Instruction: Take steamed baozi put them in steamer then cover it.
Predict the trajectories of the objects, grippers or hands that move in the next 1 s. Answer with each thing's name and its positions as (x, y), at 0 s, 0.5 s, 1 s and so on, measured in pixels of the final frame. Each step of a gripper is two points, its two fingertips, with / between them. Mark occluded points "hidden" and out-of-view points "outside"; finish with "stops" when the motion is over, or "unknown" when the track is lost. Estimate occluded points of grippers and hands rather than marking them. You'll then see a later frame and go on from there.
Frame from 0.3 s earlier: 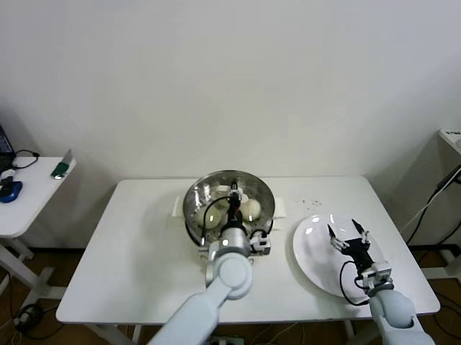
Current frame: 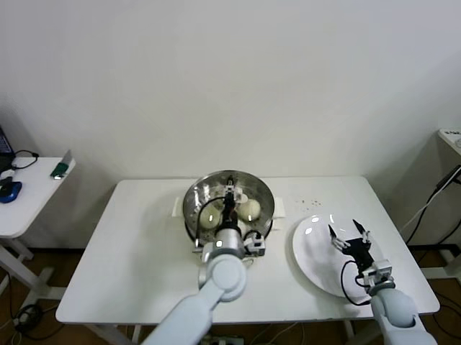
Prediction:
robot's left gripper: (229, 179)/(229, 187) (217, 178)/(219, 198) (181, 179)/(191, 199)

